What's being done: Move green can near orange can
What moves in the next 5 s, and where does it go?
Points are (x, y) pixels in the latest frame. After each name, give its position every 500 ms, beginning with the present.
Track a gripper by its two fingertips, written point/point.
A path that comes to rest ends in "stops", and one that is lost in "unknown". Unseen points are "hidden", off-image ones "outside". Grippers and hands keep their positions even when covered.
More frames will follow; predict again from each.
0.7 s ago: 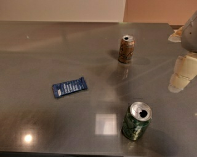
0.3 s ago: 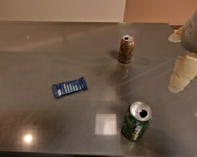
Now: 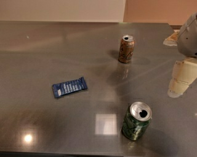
green soda can: (137, 121) (137, 121) (137, 121) (137, 121) (137, 121) (137, 121) (138, 118) (139, 114) (141, 98) (143, 76) (144, 65)
robot gripper: (164, 43)/(172, 96) (156, 56)/(172, 112) (148, 67)/(173, 127) (140, 78)/(172, 142) (131, 87)/(167, 155) (126, 94)/(158, 154) (126, 96)/(151, 144) (129, 96)/(144, 129) (134, 80)/(142, 107) (139, 59)/(143, 83) (142, 49)/(143, 69)

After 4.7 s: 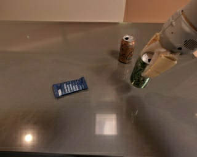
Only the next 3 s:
green soda can: (144, 70) (145, 62) (145, 54) (147, 50) (146, 52) (145, 53) (144, 54)
robot gripper: (141, 54)/(143, 75) (143, 47)/(143, 66) (145, 40)/(142, 57) (147, 36)/(143, 51) (147, 37)/(143, 53) (146, 37)/(143, 56) (147, 34)/(144, 60)

